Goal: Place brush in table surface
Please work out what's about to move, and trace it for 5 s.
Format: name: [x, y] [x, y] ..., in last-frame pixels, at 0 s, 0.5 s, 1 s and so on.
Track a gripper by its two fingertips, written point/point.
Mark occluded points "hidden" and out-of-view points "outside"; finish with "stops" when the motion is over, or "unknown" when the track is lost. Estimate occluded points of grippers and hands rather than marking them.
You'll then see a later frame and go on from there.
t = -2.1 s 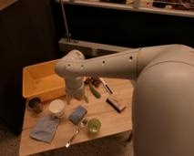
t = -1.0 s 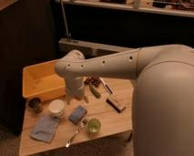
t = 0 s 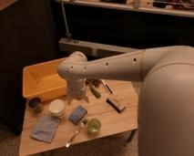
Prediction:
robot's right gripper: [69, 103]/[88, 100] [79, 96]/[95, 92] [84, 92]/[99, 88] [88, 90]/[103, 85] [102, 81]/[115, 76] [101, 83]/[113, 79] [98, 90]/[110, 84] [101, 91]/[113, 86] [107, 90]/[111, 89] [107, 89]/[108, 89] [109, 81]/[110, 81]

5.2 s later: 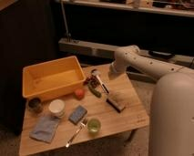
robot's right gripper: [109, 78]/[111, 78] [104, 80]/[114, 77] [100, 84]/[114, 79] [97, 86]/[110, 80] [96, 88]/[109, 83] [101, 87]/[106, 85] [102, 87]/[105, 86] [102, 88]/[106, 86] [100, 89]/[108, 86] stops

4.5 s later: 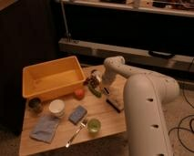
white dish brush with black grip: [100, 82] [100, 82] [100, 82] [101, 82] [101, 80] [103, 76] [105, 74] [107, 70] [108, 62] [112, 60] [113, 65]
robot's right gripper: [100, 89]/[107, 86] [100, 89]/[108, 86] [102, 88]/[106, 87] [103, 88]/[105, 87] [104, 85]/[106, 85] [105, 79]/[108, 78] [108, 74]/[110, 73] [109, 71]/[111, 70] [111, 62]/[113, 61] [113, 54]/[115, 53] [113, 57]/[116, 56]

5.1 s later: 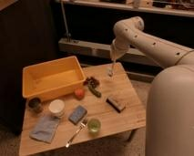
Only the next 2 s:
white dish brush with black grip: [112, 66] [112, 69] [111, 72] stops
robot's right gripper: [113, 58]/[116, 57] [111, 64]/[113, 63] [111, 67]/[113, 66] stops

